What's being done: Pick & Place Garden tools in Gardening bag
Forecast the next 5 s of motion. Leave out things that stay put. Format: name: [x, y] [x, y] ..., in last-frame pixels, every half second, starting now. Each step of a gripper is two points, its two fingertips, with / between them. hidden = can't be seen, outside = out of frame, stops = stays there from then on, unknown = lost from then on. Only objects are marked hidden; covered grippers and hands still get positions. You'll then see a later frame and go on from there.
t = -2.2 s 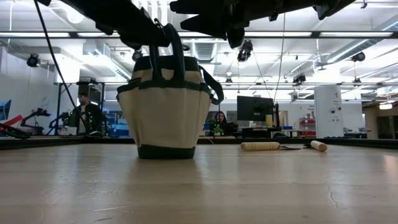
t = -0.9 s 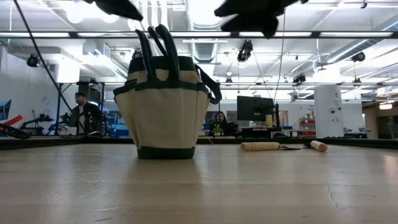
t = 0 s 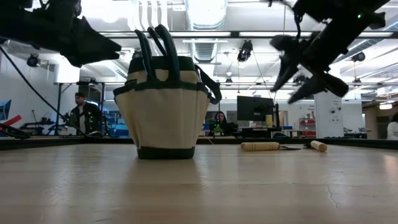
wide trowel with wooden handle: [316, 146] [316, 146] [317, 144] [318, 142] [318, 141] [292, 90] [248, 38] [219, 6] hidden hidden [194, 1]
robot's left gripper: [119, 55]/[121, 47] [120, 49]/[121, 46] [121, 43]/[122, 40] [121, 41]/[122, 40] [121, 41]/[122, 40] [121, 39]/[122, 37] [124, 36]/[125, 29] outside outside outside outside
robot's right gripper: [273, 94]/[287, 103] [299, 120]/[318, 126] [314, 149]/[337, 151] [325, 154]/[332, 155] [323, 146]/[327, 147] [296, 103]/[299, 104] [252, 36]/[254, 38] outside outside outside outside

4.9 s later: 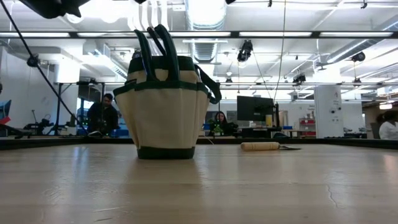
wide trowel with wooden handle: hidden [195, 1] [196, 1] [196, 2] [194, 2] [189, 5] [166, 15] [125, 25] [116, 40] [113, 48] [121, 65]
robot's left gripper: outside outside outside outside outside outside outside outside [119, 1]/[119, 1] [116, 7]/[116, 7] [127, 28]/[126, 27]
robot's right gripper: outside [196, 10]/[199, 11] [197, 2]/[200, 1] [194, 2]/[197, 2] [195, 4]/[197, 4] [196, 1]/[203, 1] outside outside [252, 9]/[265, 16] stops

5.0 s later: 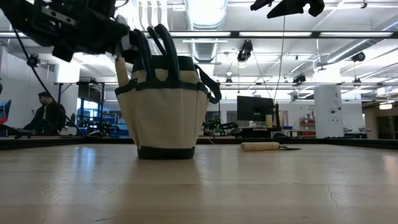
wide trowel with wooden handle: [122, 66] [123, 73] [123, 80] [121, 82] [116, 81] stops
robot's left gripper: [127, 29]/[126, 29] [129, 45]/[129, 45] [131, 42]/[127, 40] [143, 46]/[128, 36] [147, 38]/[123, 22] outside [140, 13]/[141, 8] [139, 21]/[141, 17] stops
robot's right gripper: [253, 10]/[266, 17] [253, 10]/[266, 17] [253, 10]/[266, 17] [253, 10]/[266, 17] [253, 10]/[266, 17] [246, 9]/[258, 19] [258, 71]/[273, 82] [259, 101]/[266, 108] [272, 131]/[267, 129] [272, 143]/[268, 142] [272, 156]/[269, 155]

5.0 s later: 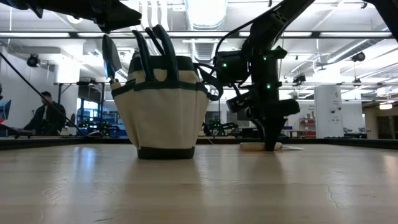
narrow trowel with wooden handle: [270, 147] [264, 116] [236, 10] hidden hidden hidden hidden hidden hidden hidden hidden
robot's left gripper: [140, 21]/[141, 16] [140, 21]/[141, 15] [152, 13]/outside outside outside outside outside outside outside outside outside
robot's right gripper: [272, 156]/[269, 155] [262, 121]/[261, 121] [229, 5]/[230, 6] outside outside outside outside outside outside outside outside

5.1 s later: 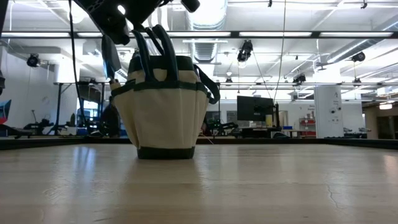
narrow trowel with wooden handle: hidden hidden hidden hidden hidden [178, 35] [169, 32] [179, 28] [191, 33] [193, 48] [193, 62]
robot's left gripper: outside outside outside outside outside [169, 23]/[169, 23] [162, 17]/[162, 17] [171, 10]/[171, 10] [188, 17]/[188, 17] [187, 26]/[187, 26] [192, 47]/[192, 47]
robot's right gripper: outside outside outside outside outside outside/[263, 7] [259, 18]/[268, 26] [275, 34]/[284, 39] [286, 47]/[295, 51] [292, 44]/[301, 50] [288, 40]/[297, 47]

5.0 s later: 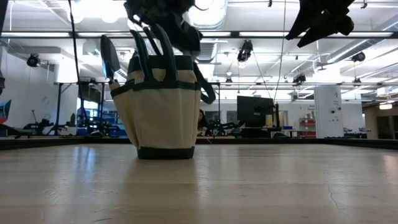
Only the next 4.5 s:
narrow trowel with wooden handle: [193, 62] [195, 78] [195, 86] [195, 90] stops
robot's left gripper: [192, 47]/[192, 47] [192, 74]/[192, 74] [194, 75]/[191, 73] [194, 72]/[181, 61] [173, 55]/[166, 52] [142, 17]/[142, 16] [129, 18]/[129, 17] [127, 42]/[127, 42] [122, 70]/[122, 69] [106, 110]/[106, 110]
robot's right gripper: [288, 40]/[297, 47] [288, 39]/[297, 46] [286, 37]/[295, 44] [286, 37]/[295, 44] [286, 34]/[295, 41] [298, 24]/[298, 24] outside [303, 20]/[303, 20] [300, 68]/[300, 68] [305, 79]/[305, 80]

